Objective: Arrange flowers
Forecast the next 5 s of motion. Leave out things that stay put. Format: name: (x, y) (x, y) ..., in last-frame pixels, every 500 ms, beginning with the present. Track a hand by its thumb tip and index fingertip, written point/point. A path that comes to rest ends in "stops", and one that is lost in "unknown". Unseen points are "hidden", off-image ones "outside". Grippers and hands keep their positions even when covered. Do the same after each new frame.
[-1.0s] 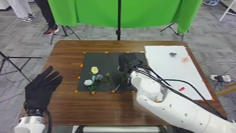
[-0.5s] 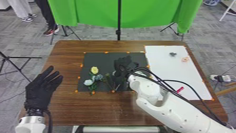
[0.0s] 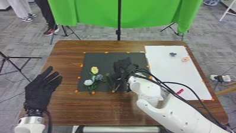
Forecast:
pink flower head: (185, 59) hidden (185, 59) hidden hidden hidden (128, 66) (126, 70) stops
left black-gloved robot hand: (54, 87)/(62, 77) (54, 87)/(62, 77) (54, 87)/(62, 77) (55, 86)/(63, 76) (55, 87)/(64, 76) (56, 87)/(65, 76) (56, 86)/(65, 76) (56, 86)/(65, 76) (56, 87)/(65, 76) (57, 86)/(66, 76) (57, 85)/(66, 74)
right black-gloved robot hand: (112, 77)/(117, 71) (151, 56)/(157, 49) (178, 54)/(181, 50) (183, 62)/(185, 57) (180, 64)/(183, 59) (151, 47)/(153, 42) (126, 66)/(127, 62) (125, 73)/(129, 67) (147, 59)/(152, 52) (164, 52)/(169, 46) (169, 59)/(171, 54)

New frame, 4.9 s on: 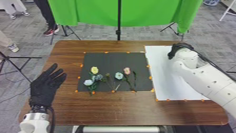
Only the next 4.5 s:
dark blue flower head: hidden hidden hidden hidden hidden hidden (163, 58) (150, 66) (139, 78) (138, 78)
right black-gloved robot hand: (169, 58)/(171, 54) (169, 61)/(171, 56) (164, 51)/(166, 47) (160, 55)/(164, 50) (166, 61)/(169, 56) (169, 64)/(171, 59) (164, 61)/(166, 56) (152, 69)/(153, 63) (141, 81)/(143, 73) (142, 81)/(142, 71)

